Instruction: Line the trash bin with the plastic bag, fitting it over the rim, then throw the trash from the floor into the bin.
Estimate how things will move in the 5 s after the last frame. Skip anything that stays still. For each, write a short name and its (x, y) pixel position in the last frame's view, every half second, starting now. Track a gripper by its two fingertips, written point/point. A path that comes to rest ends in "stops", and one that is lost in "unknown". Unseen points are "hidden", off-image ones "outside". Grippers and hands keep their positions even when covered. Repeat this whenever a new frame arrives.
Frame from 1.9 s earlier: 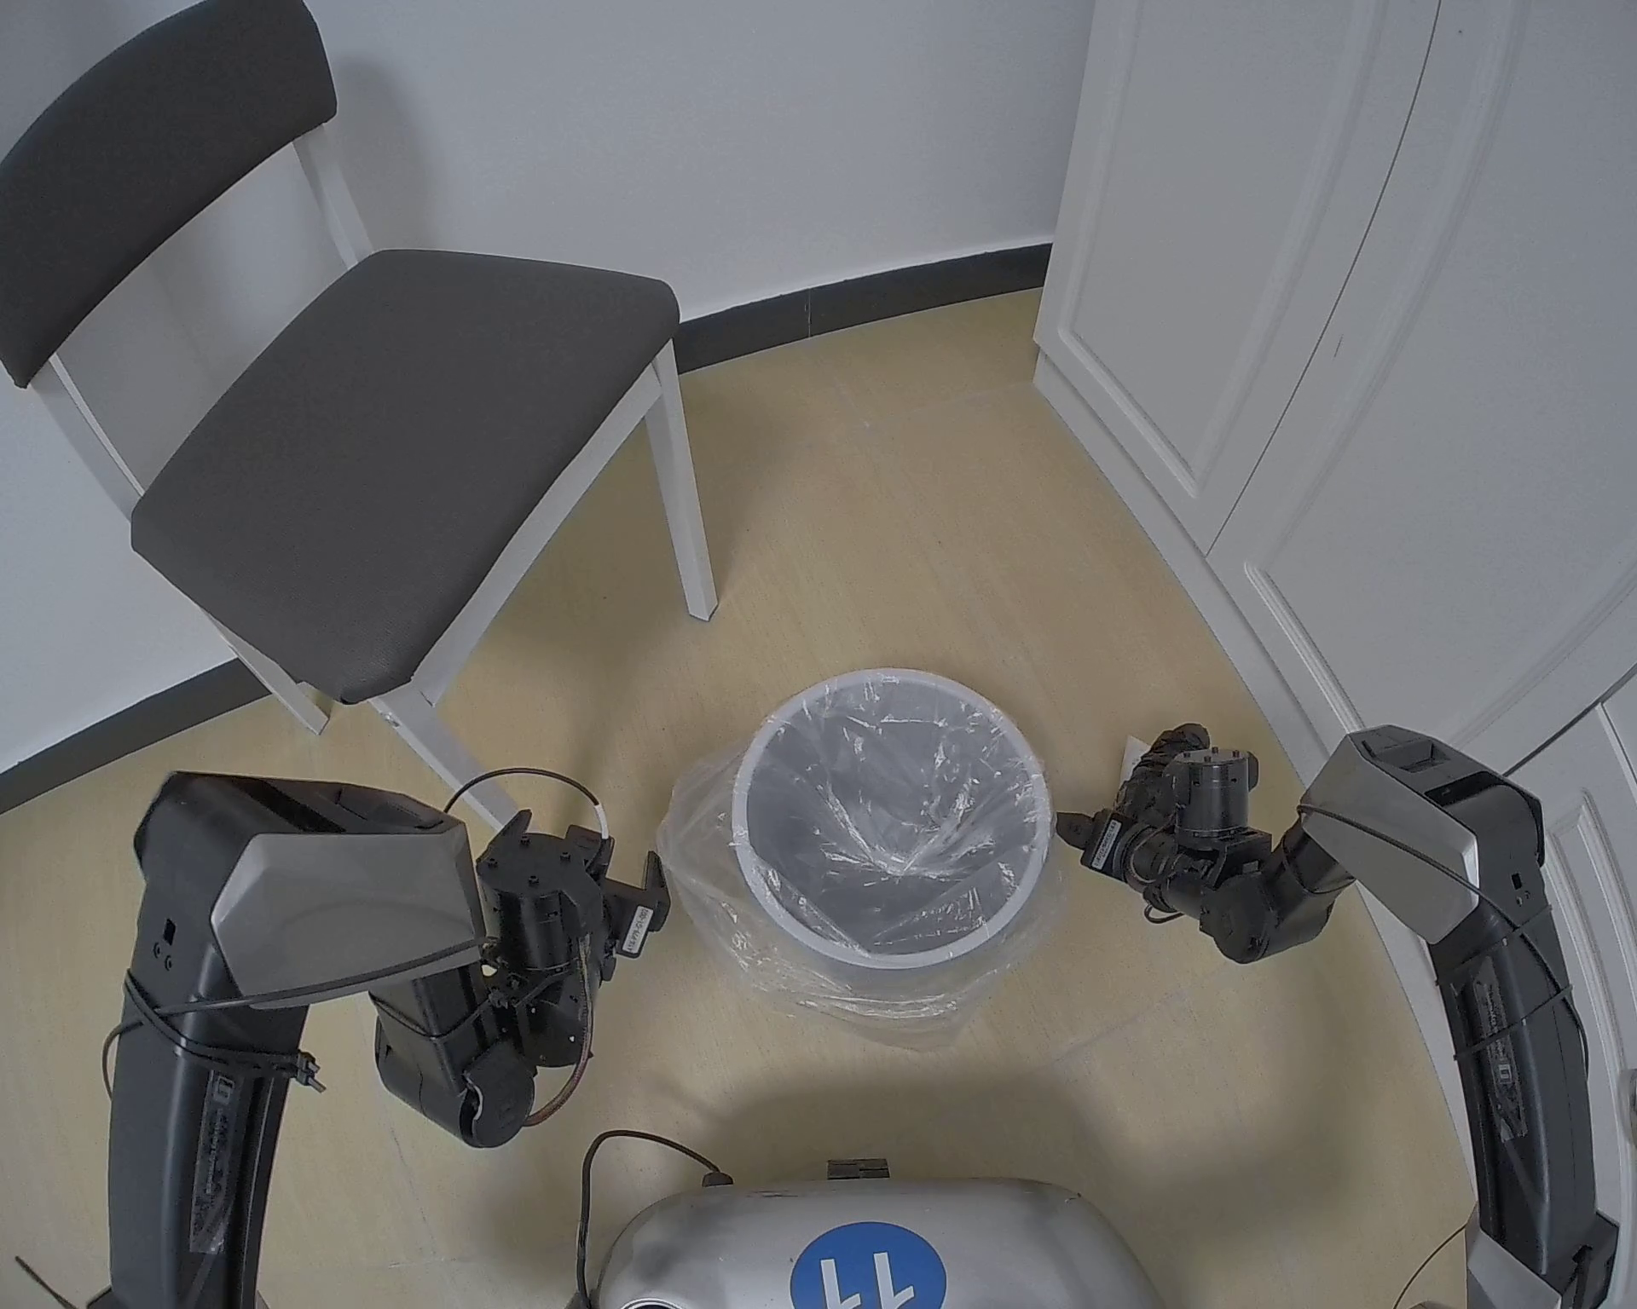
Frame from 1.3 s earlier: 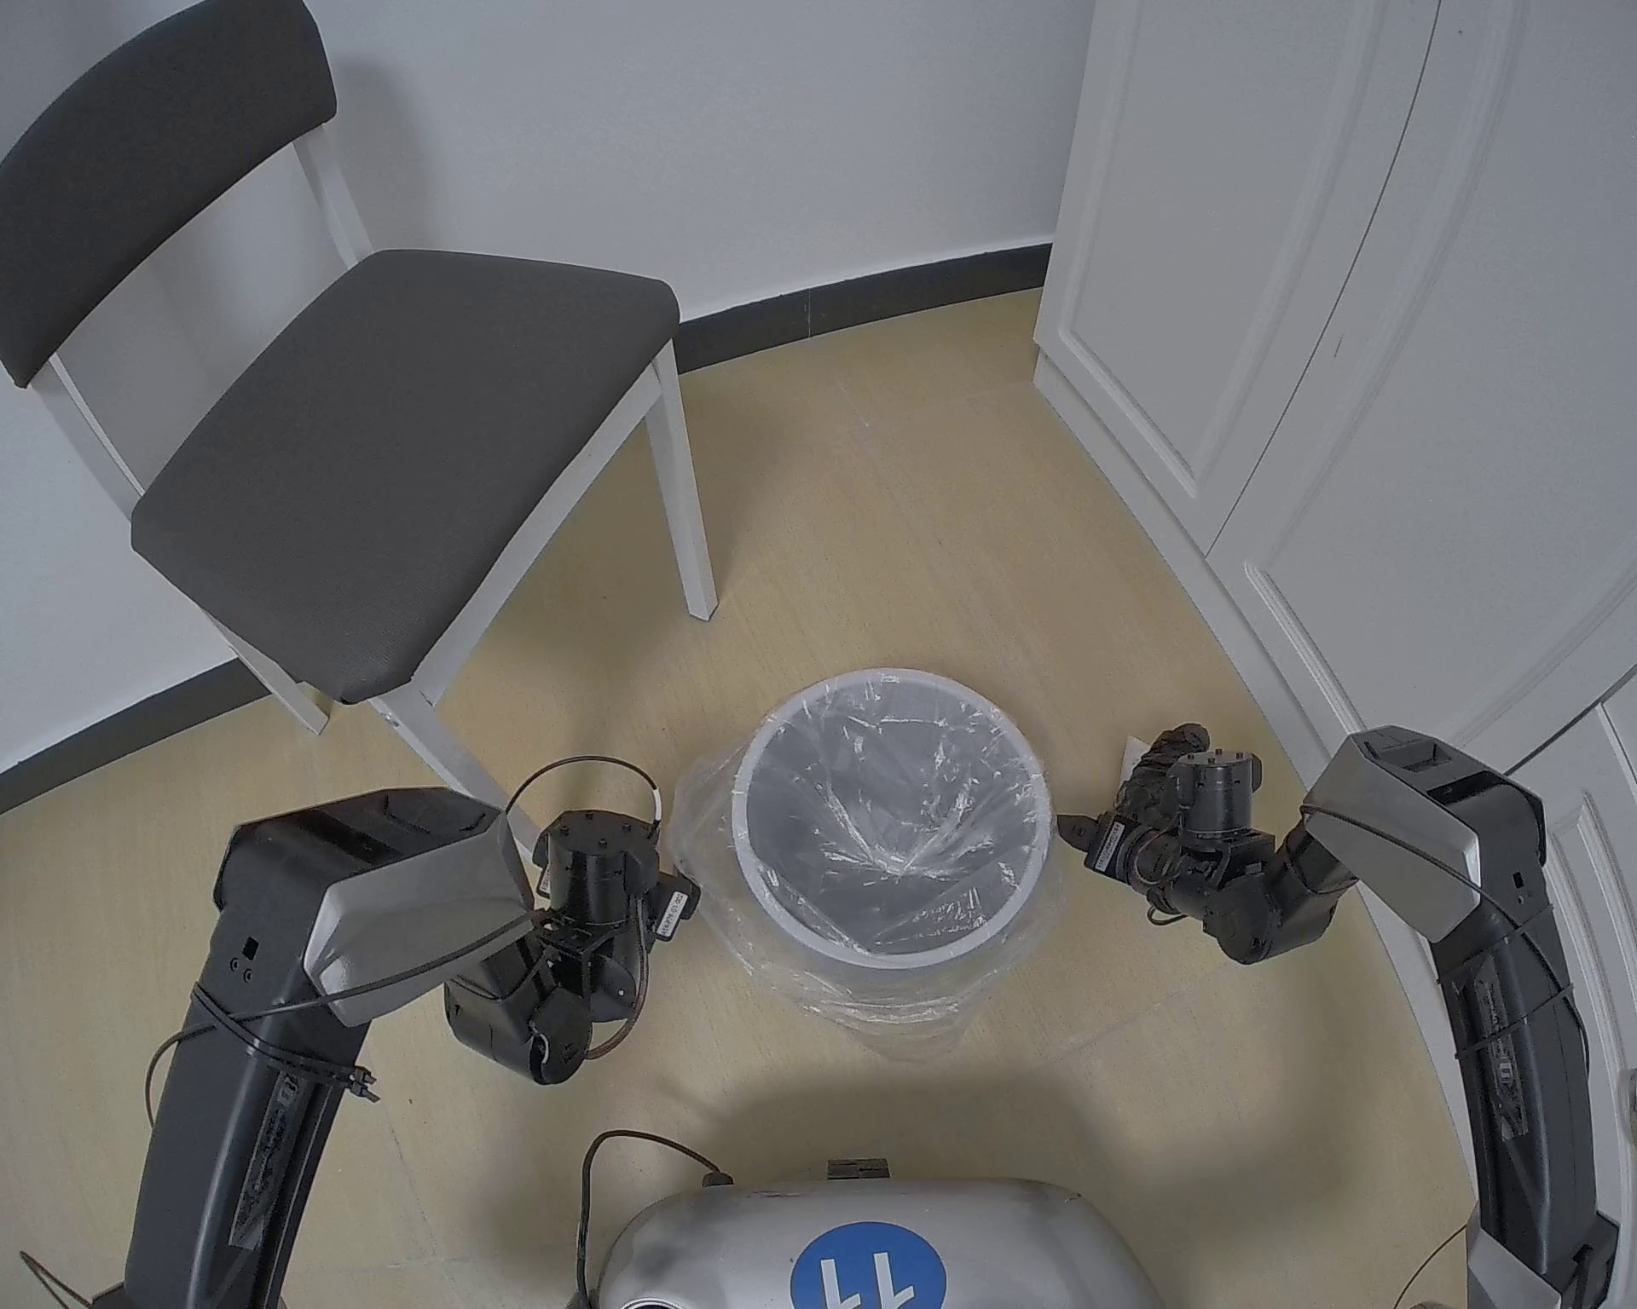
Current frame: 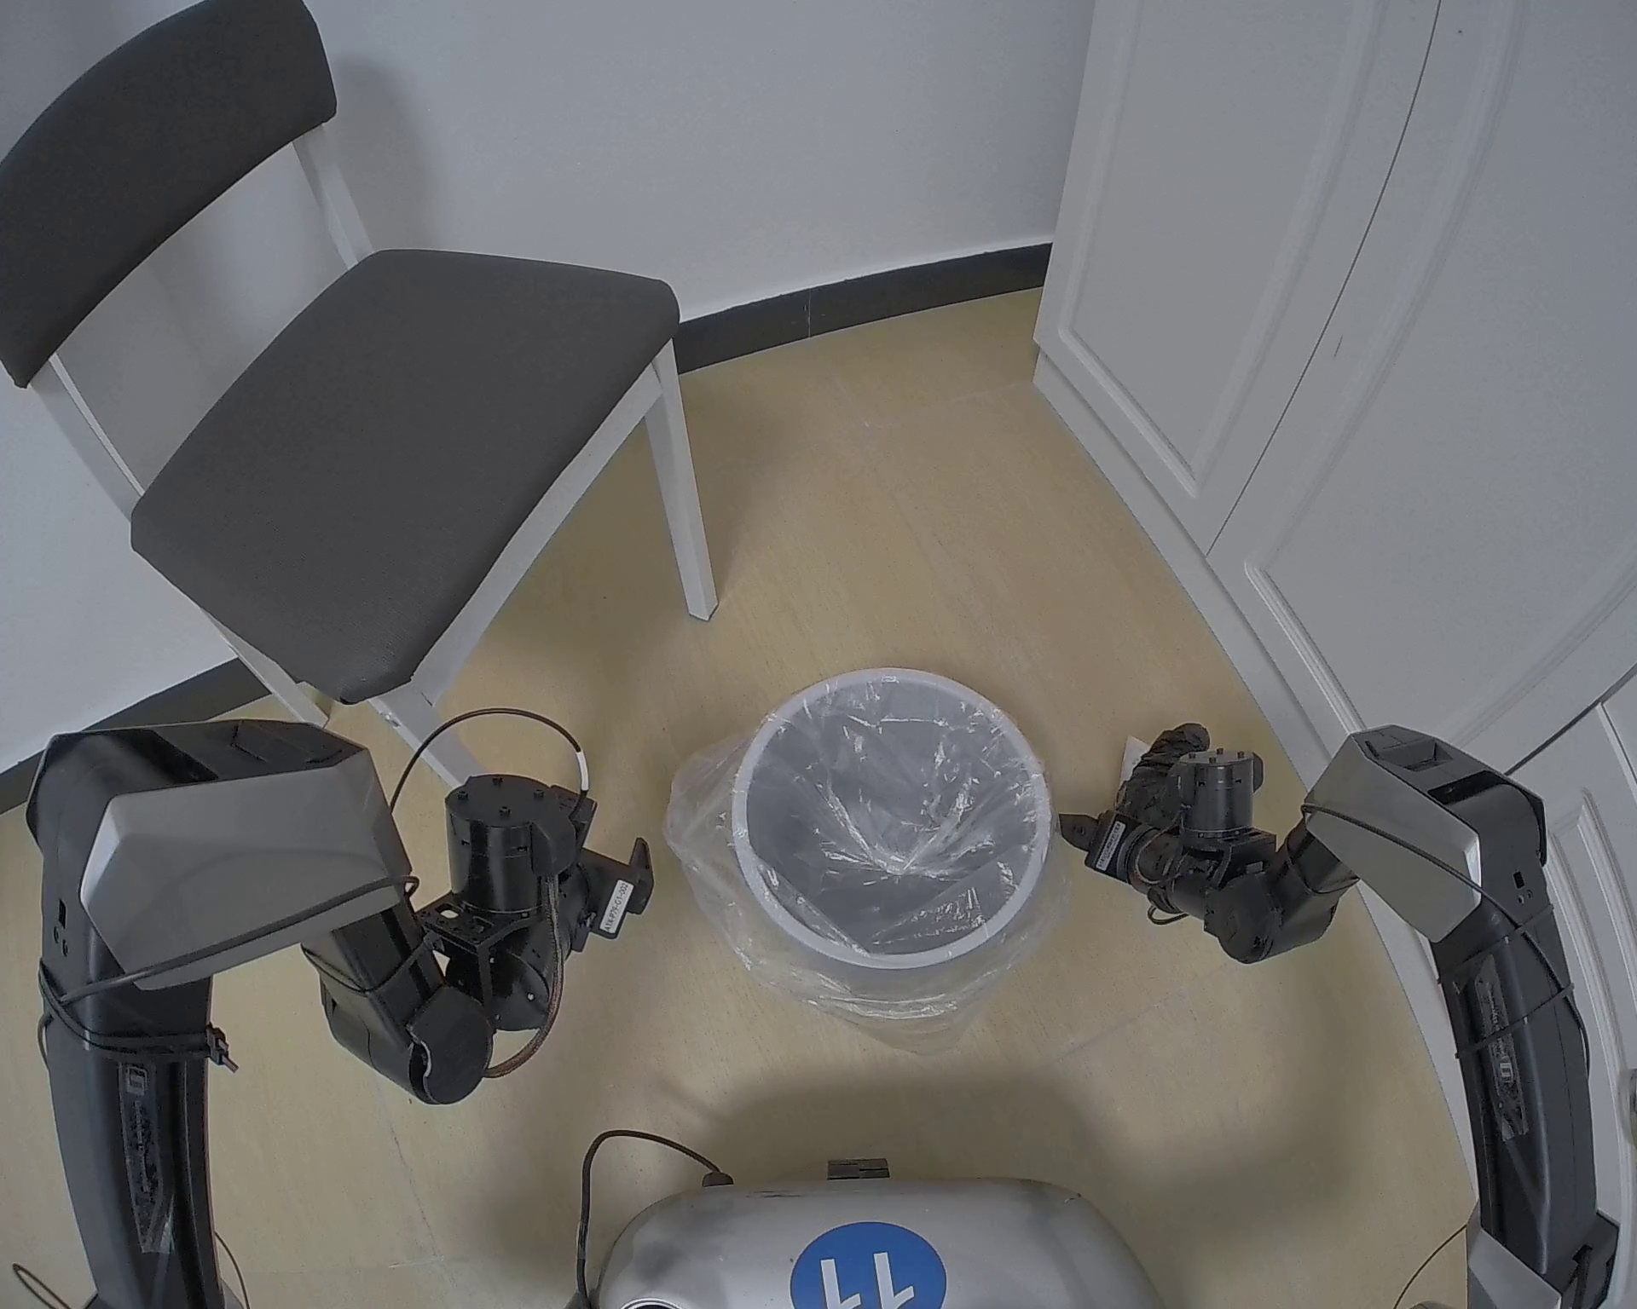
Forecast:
clear plastic bag: (875, 851) (877, 851) (895, 849) stops
robot's left gripper: (517, 799)/(636, 848) (575, 796)/(688, 843) (654, 791)/(754, 841) (668, 791)/(764, 838) (621, 829)/(725, 871) (511, 890)/(635, 925) (481, 869)/(630, 915) (436, 849)/(605, 921) (434, 838)/(611, 923) (407, 785)/(602, 899) (365, 779)/(558, 920)
robot's right gripper: (1059, 823)/(1133, 854) (1058, 824)/(1133, 855) (1057, 834)/(1133, 866) (1057, 834)/(1134, 865) (1061, 834)/(1138, 862) (1097, 855)/(1189, 854) (1170, 804)/(1280, 756) (1224, 777)/(1343, 721) (1206, 784)/(1331, 723) (1225, 858)/(1348, 797) (1250, 794)/(1375, 754)

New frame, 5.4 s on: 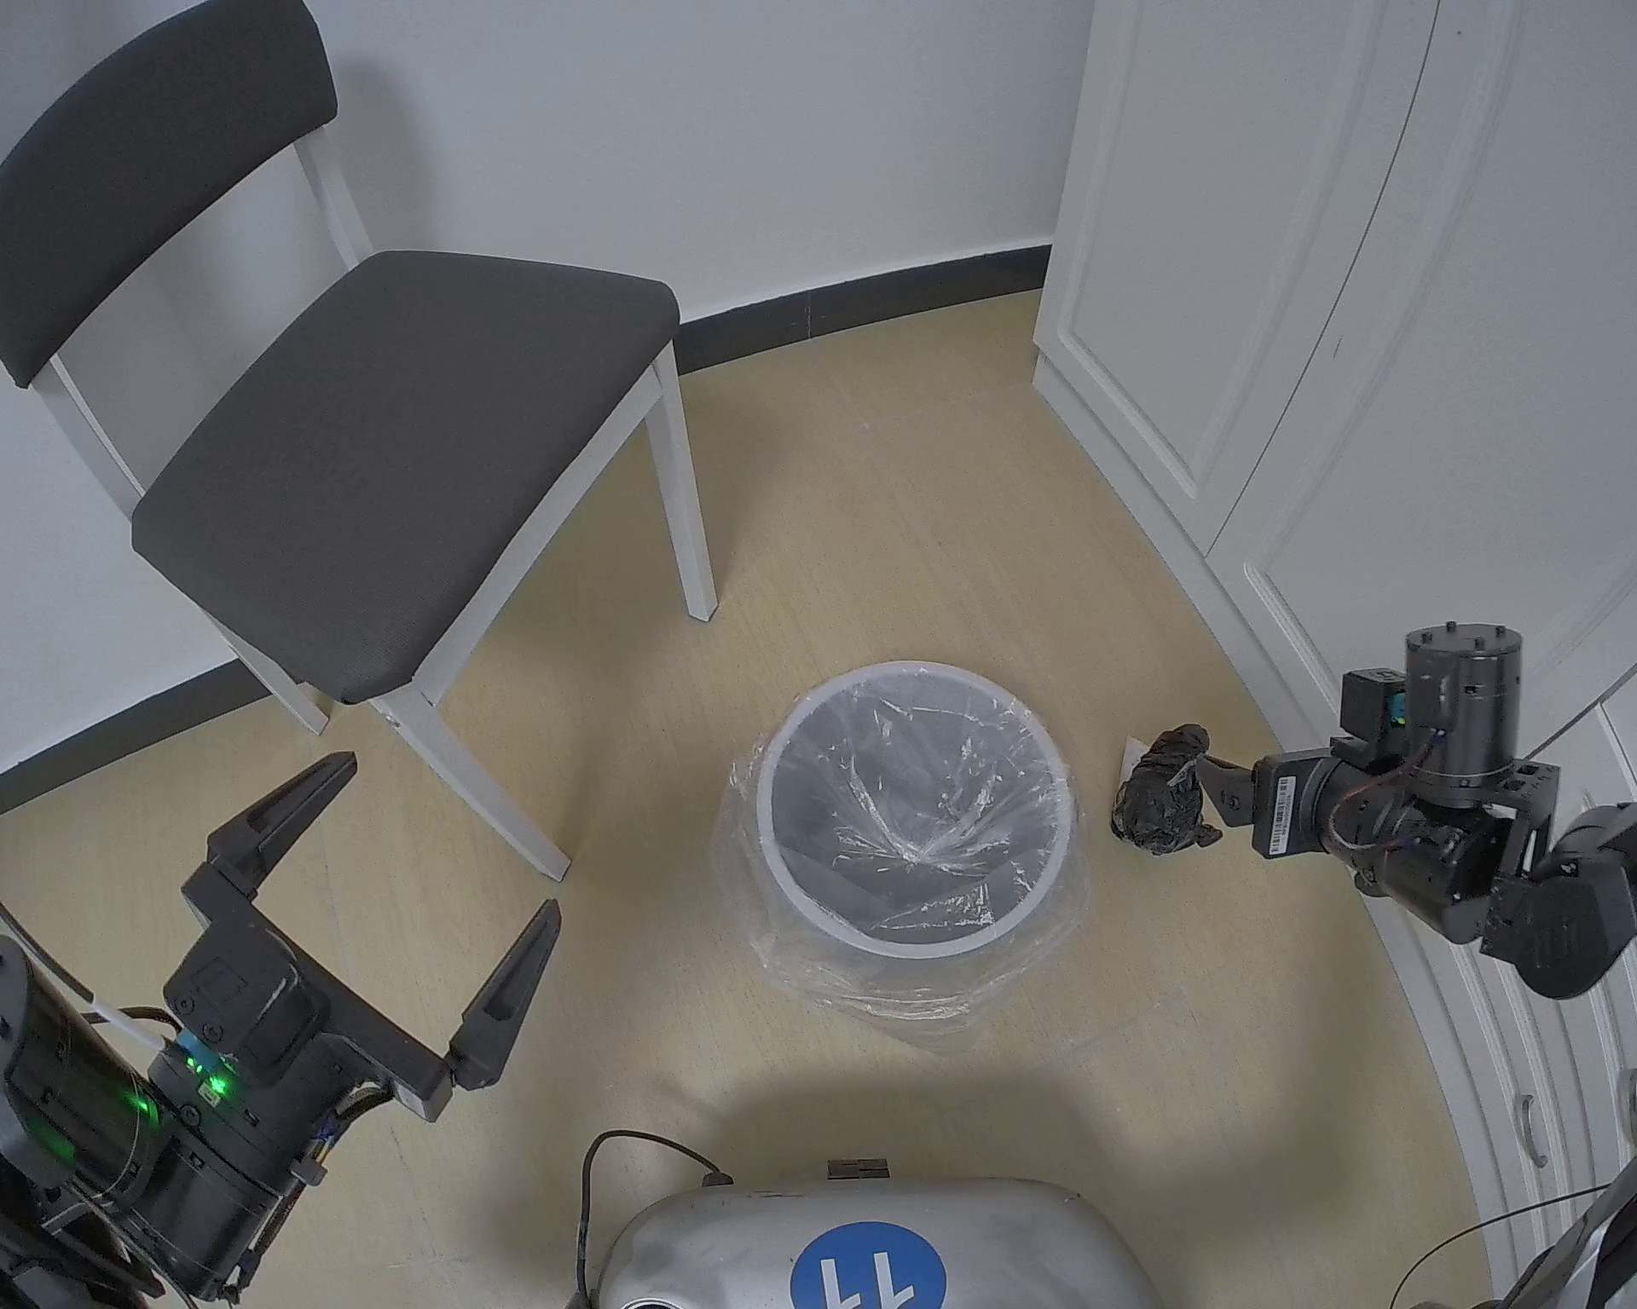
crumpled black and white wrapper: (1164, 790) (1164, 790) (1164, 790) (1166, 793) (1175, 805) (1184, 818) (1243, 785) (1169, 637) (1075, 711) (980, 786) (921, 826)
robot's left gripper: (355, 772)/(549, 915) (342, 767)/(533, 901) (239, 711)/(403, 783) (205, 678)/(350, 744) (206, 679)/(350, 745) (204, 681)/(349, 747) (204, 685)/(348, 753) (207, 687)/(352, 759) stops
robot's right gripper: (1208, 761)/(1333, 745) (1197, 801)/(1305, 804) (1177, 831)/(1269, 857) (1151, 780)/(1229, 817) (1140, 759)/(1213, 799) (1188, 800)/(1193, 802) (1244, 768)/(1250, 768) (1175, 614)/(1183, 615) (1039, 667)/(1047, 670) (960, 752)/(968, 756) (936, 796)/(943, 800)

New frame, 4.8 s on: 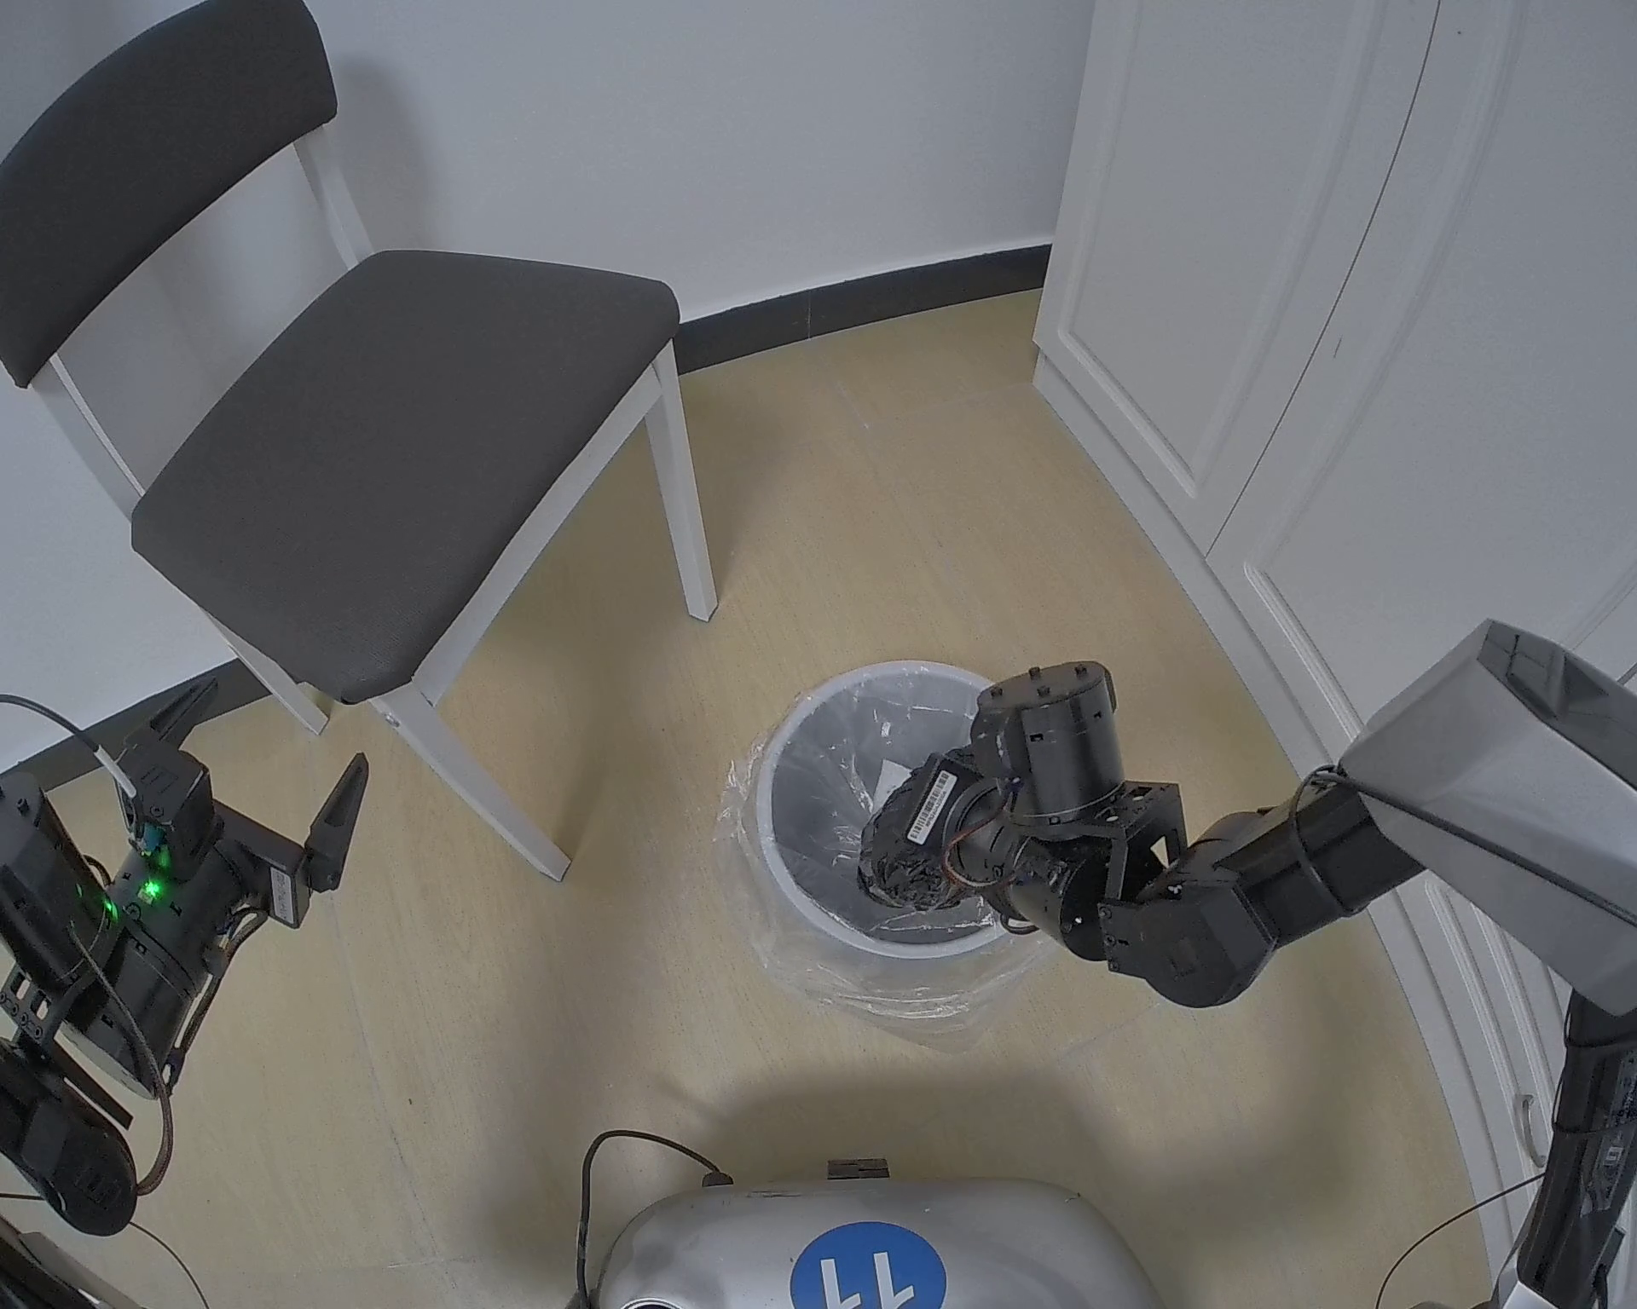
crumpled black and white wrapper: (923, 831) (918, 818) (927, 800) (921, 797) (913, 811) (894, 830) stops
robot's left gripper: (216, 694)/(359, 766) (216, 695)/(359, 767) (216, 695)/(359, 767) (217, 699)/(361, 772) (219, 699)/(363, 772) (217, 696)/(361, 769) (215, 691)/(359, 764) (206, 678)/(352, 750) (127, 534)/(278, 569) (24, 493)/(164, 508) outside/(14, 597)
robot's right gripper: (938, 793)/(945, 797) (934, 782)/(940, 786) (954, 746)/(960, 751) (935, 770)/(941, 774) (932, 776)/(938, 780) (891, 729)/(982, 794) (903, 696)/(1007, 754) (1012, 753)/(1145, 745) (1214, 618)/(1348, 609) (1456, 513)/(1566, 532) outside

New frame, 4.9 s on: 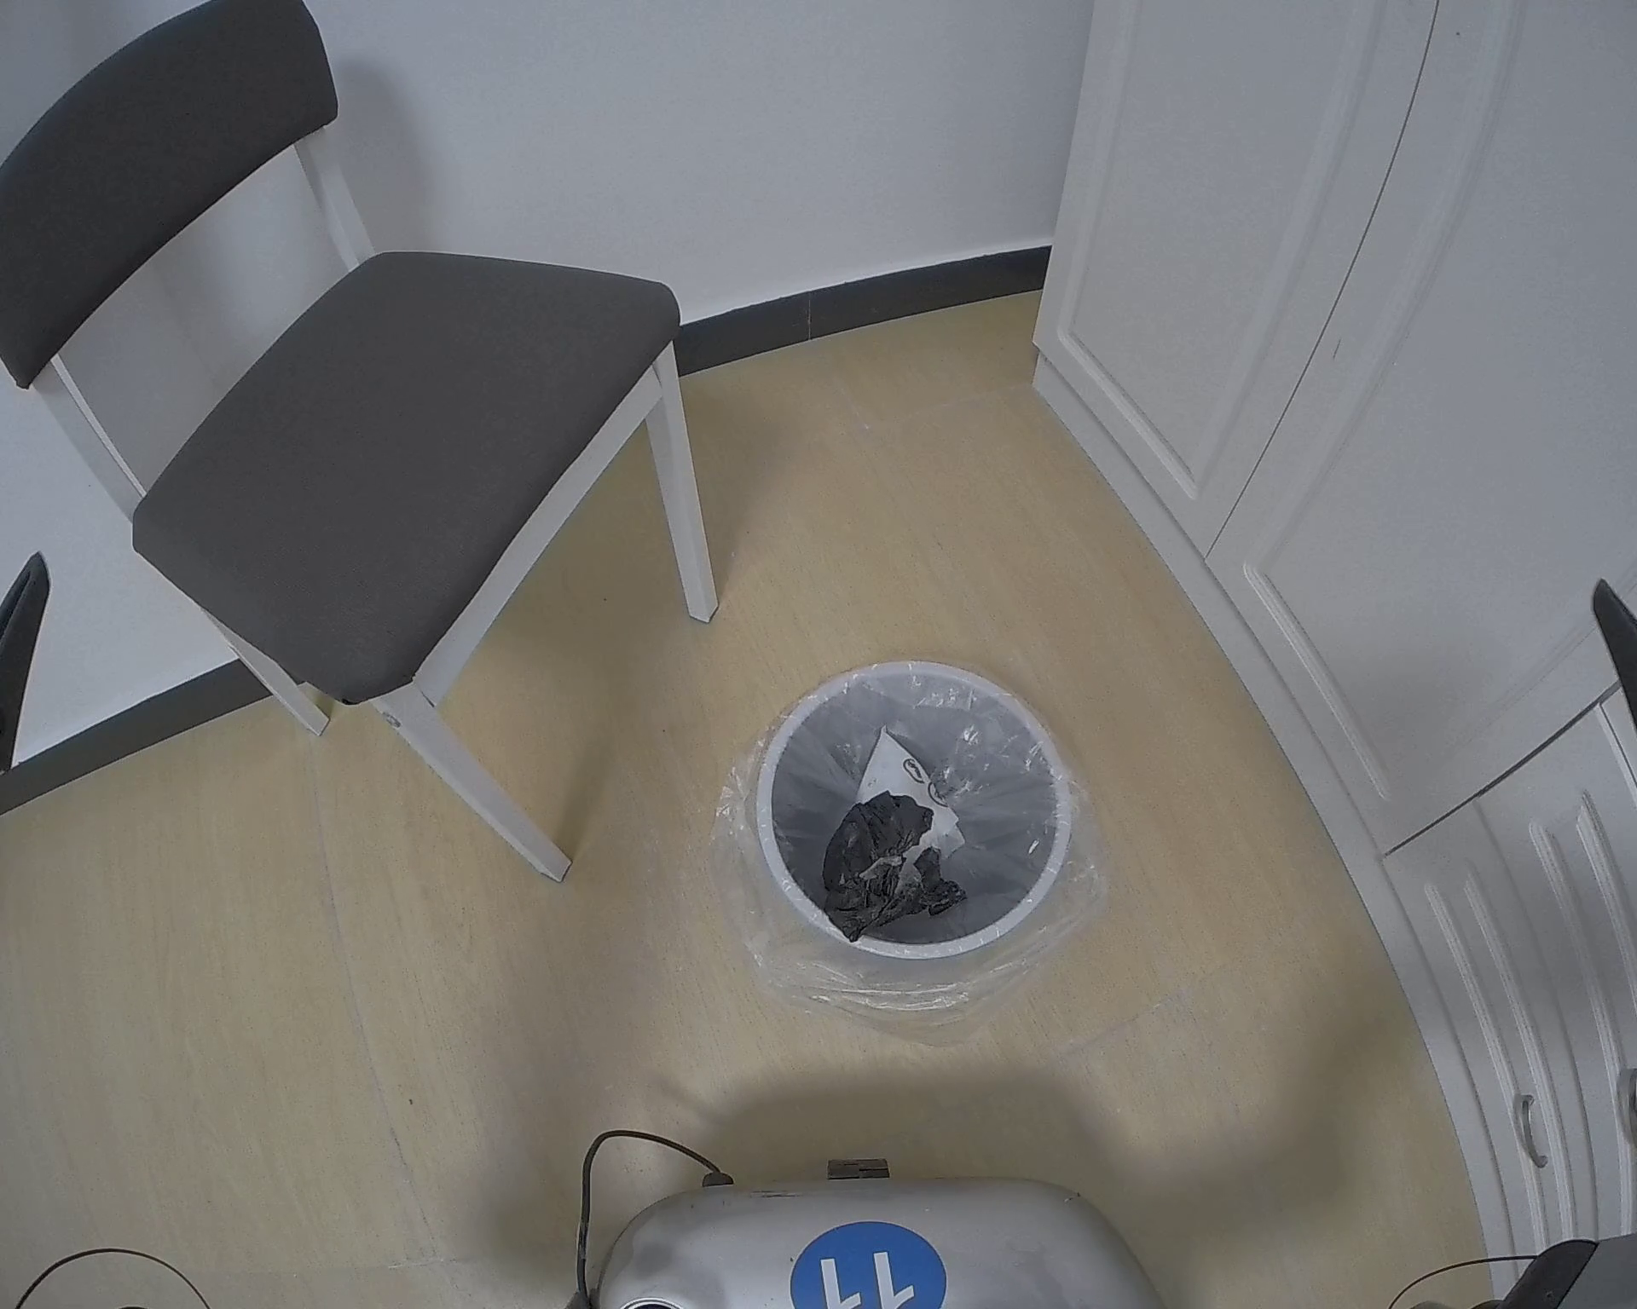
robot's left gripper: outside/(39, 574) outside outside outside outside outside outside outside outside/(54, 1049) (19, 1076)/(119, 1101) (79, 1101)/(200, 1166)
robot's right gripper: (1609, 590)/outside outside outside outside outside outside outside outside outside outside outside

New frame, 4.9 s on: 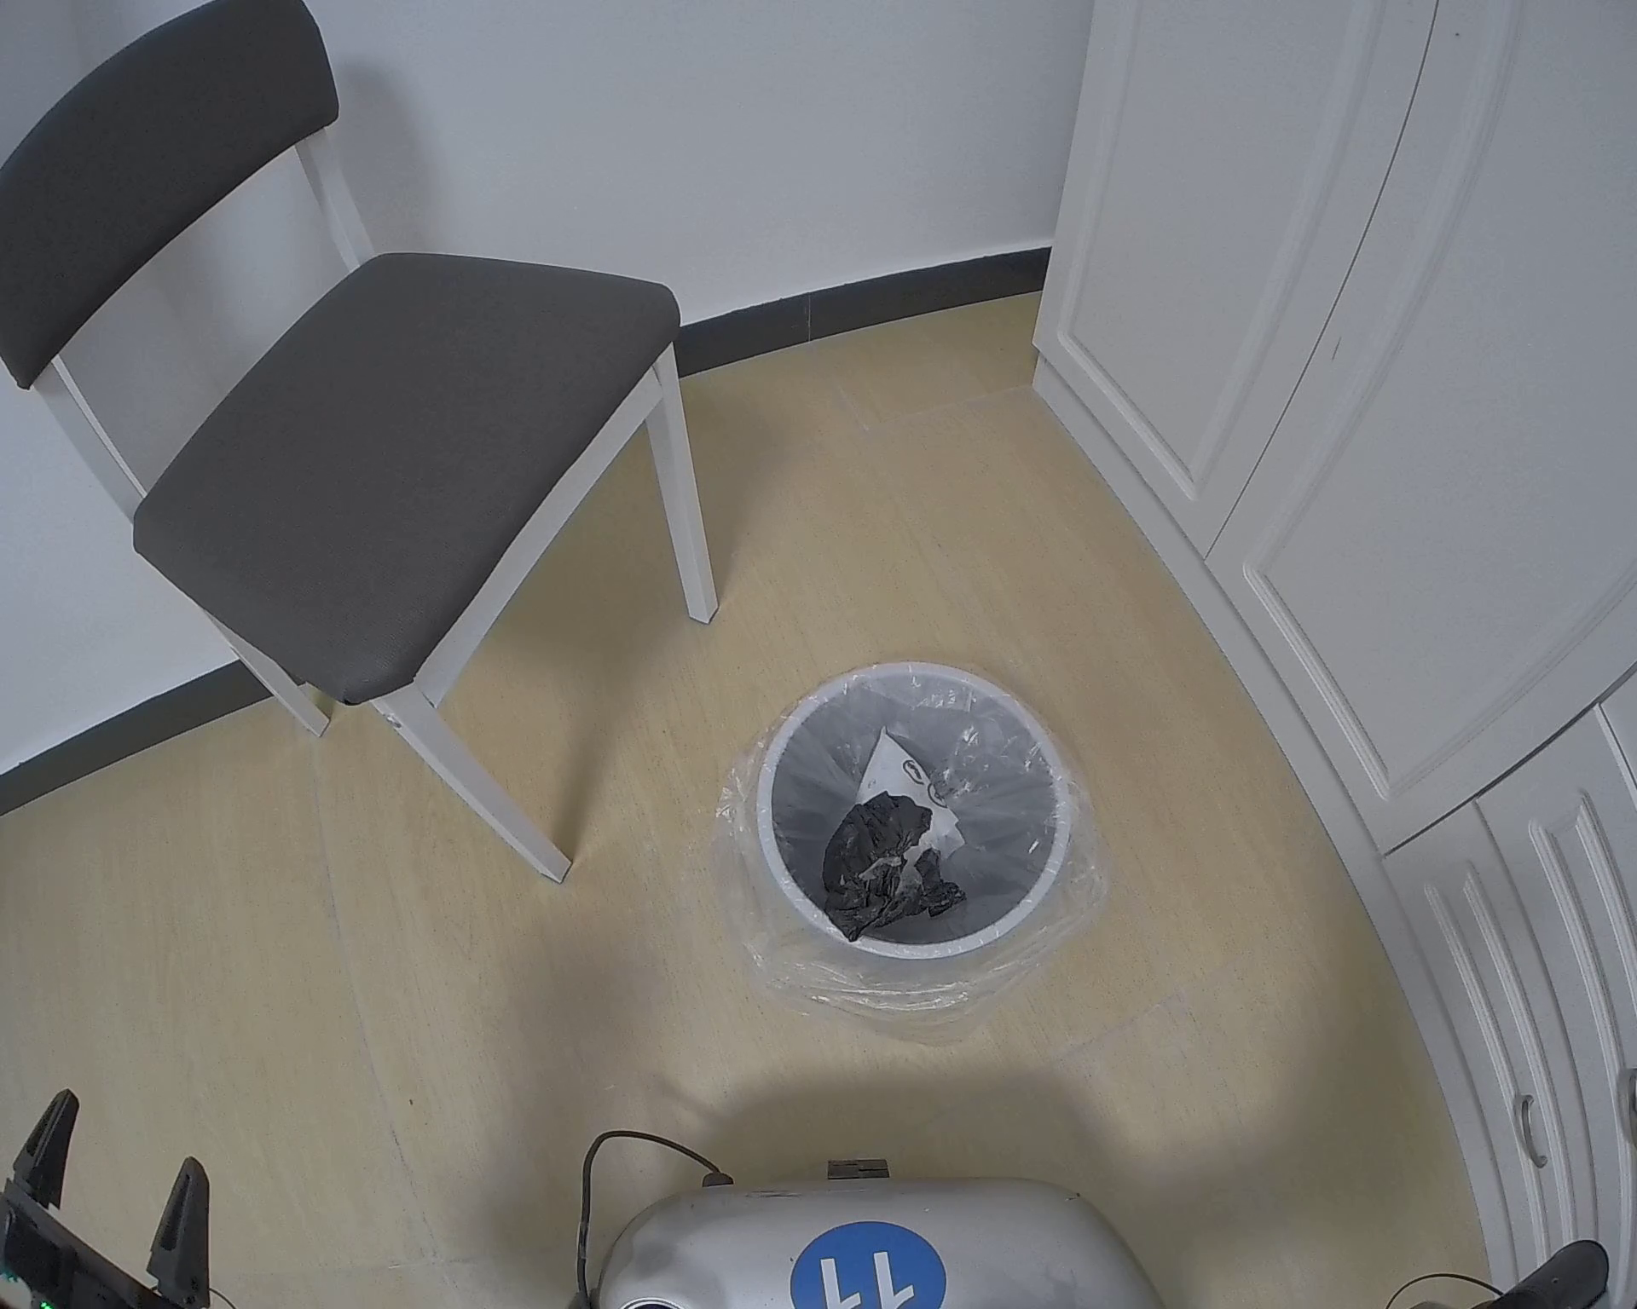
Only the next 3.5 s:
robot's right gripper: outside outside (1571, 1065)/outside (1564, 1072)/outside (1519, 1122)/(1618, 1034) (1566, 1078)/outside (1522, 1116)/(1611, 1055) (1524, 1114)/(1611, 1055)

